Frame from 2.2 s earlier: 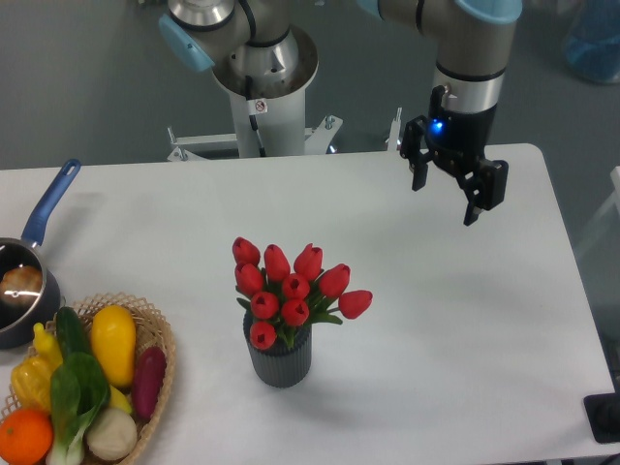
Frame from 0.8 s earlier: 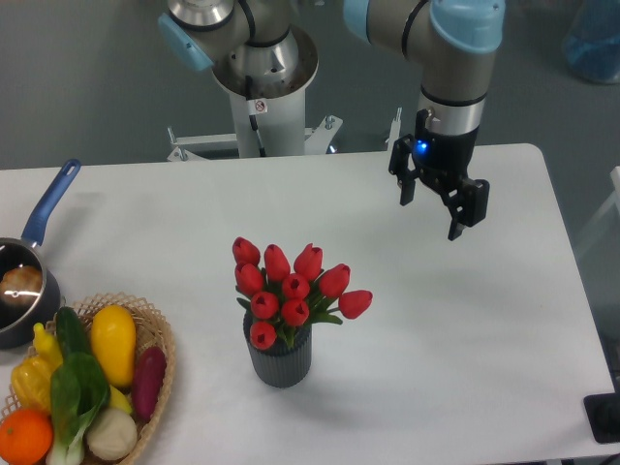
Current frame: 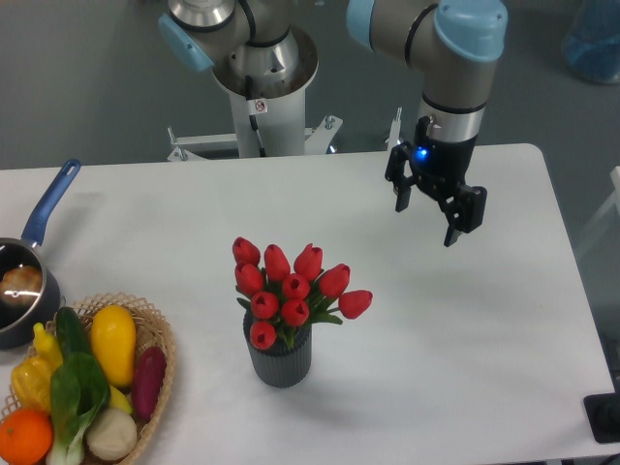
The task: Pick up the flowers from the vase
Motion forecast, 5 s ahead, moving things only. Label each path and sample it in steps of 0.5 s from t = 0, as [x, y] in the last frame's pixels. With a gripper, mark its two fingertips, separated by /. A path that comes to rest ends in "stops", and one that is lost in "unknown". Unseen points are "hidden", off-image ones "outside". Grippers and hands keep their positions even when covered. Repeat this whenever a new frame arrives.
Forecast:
gripper: [449, 241]/[404, 209] [467, 243]/[418, 213] [455, 260]/[405, 229] [431, 273]/[379, 242] [419, 280]/[368, 247] [389, 294]/[341, 258] [376, 297]/[329, 259] [359, 306]/[313, 265] [342, 316]/[300, 272] [327, 327]/[286, 282] [317, 332]/[278, 286]

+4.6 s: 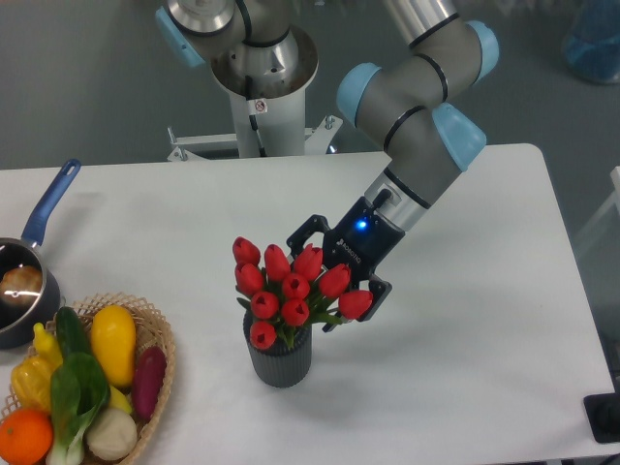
red tulip bouquet: [293, 295] [293, 296] [293, 296] [292, 296] [291, 296] [287, 298] [284, 300] [282, 301] [276, 307] [273, 307] [277, 302]
gripper: [326, 328]/[286, 283] [316, 332]/[277, 286] [313, 337]/[273, 289] [309, 339]/[269, 291] [307, 338]/[268, 291] [299, 334]/[270, 299] [298, 332]/[272, 301] [293, 330]/[271, 304] [291, 328]/[270, 302] [289, 324]/[270, 301] [287, 320]/[271, 300]

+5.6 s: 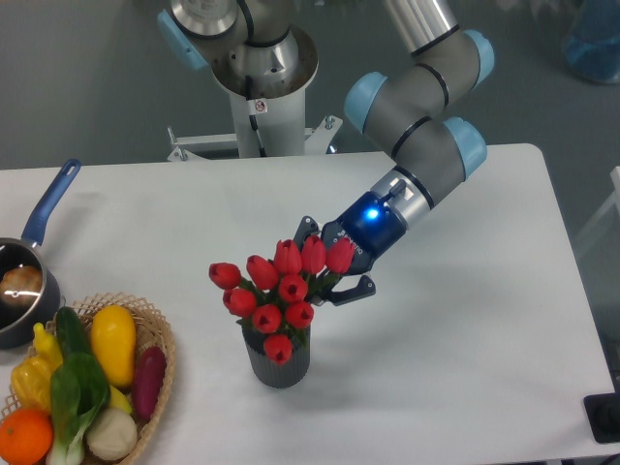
red tulip bouquet: [284, 295] [301, 280] [312, 266] [317, 247] [322, 228] [327, 222] [339, 228] [348, 232] [352, 235] [356, 237] [358, 238]
gripper: [298, 312]/[280, 292] [312, 298]/[292, 277] [318, 284]/[297, 263] [325, 269]/[303, 248] [325, 254]/[303, 231] [331, 248]/[308, 224] [345, 242]/[321, 218] [349, 243]/[333, 227] [352, 247]/[335, 231] stops

